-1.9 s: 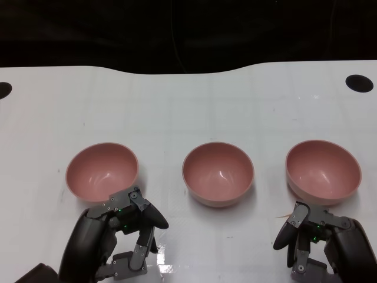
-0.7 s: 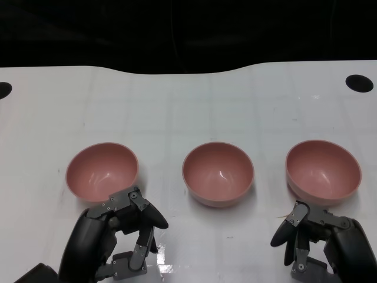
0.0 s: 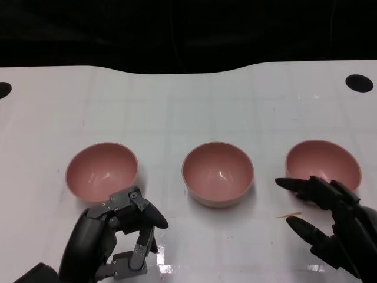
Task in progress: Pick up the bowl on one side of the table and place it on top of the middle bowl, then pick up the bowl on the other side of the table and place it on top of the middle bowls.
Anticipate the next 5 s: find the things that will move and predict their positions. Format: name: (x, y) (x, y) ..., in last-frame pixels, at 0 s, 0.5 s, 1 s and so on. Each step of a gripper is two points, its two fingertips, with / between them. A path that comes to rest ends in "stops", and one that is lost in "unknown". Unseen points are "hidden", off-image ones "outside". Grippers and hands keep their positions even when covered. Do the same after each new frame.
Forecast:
pink bowl: (323, 173) (323, 173) (323, 173) (323, 173) (319, 160) (313, 143) (249, 107) (220, 132) (213, 141) (214, 166) (222, 168)
right gripper: (287, 219)/(275, 180) (302, 210)/(301, 148) (300, 214)/(296, 160) (300, 215)/(296, 176) (295, 196)/(295, 168) (289, 177)/(292, 154) (236, 150)/(237, 121) (218, 172)/(213, 142) (212, 179)/(206, 150) (215, 201)/(206, 172) (223, 203)/(212, 172)

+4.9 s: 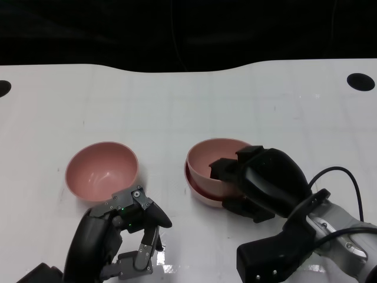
pink bowl: (102, 175) (102, 175) (102, 175) (102, 175) (102, 175) (102, 175) (102, 175) (101, 175) (106, 163) (139, 128) (194, 119)
left gripper: (161, 251)/(171, 226) (161, 251)/(170, 227) (160, 251)/(170, 227) (160, 249)/(171, 226) (155, 237)/(168, 203) (138, 218)/(152, 160) (119, 214)/(134, 160) (110, 213)/(124, 178) (119, 198)/(127, 176) (154, 167)/(156, 145) (195, 164)/(203, 142)
right gripper: (223, 203)/(213, 175) (225, 202)/(209, 159) (236, 210)/(219, 162) (259, 234)/(245, 196) (277, 254)/(264, 226) (290, 266)/(275, 238) (290, 264)/(275, 238) (289, 263)/(275, 238) (288, 263)/(274, 238) (288, 264)/(273, 238) (287, 265)/(271, 240)

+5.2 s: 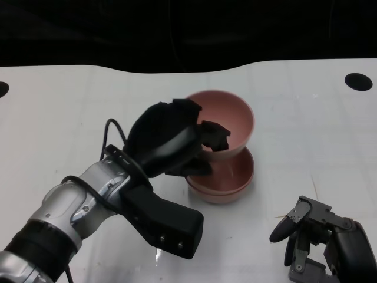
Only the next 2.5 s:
pink bowl: (217, 125) (218, 141) (218, 158) (219, 161) stops
left gripper: (211, 170)/(223, 149) (212, 182)/(233, 154) (213, 194)/(242, 158) (199, 203)/(225, 166) (181, 211)/(200, 175) (164, 219)/(175, 184)

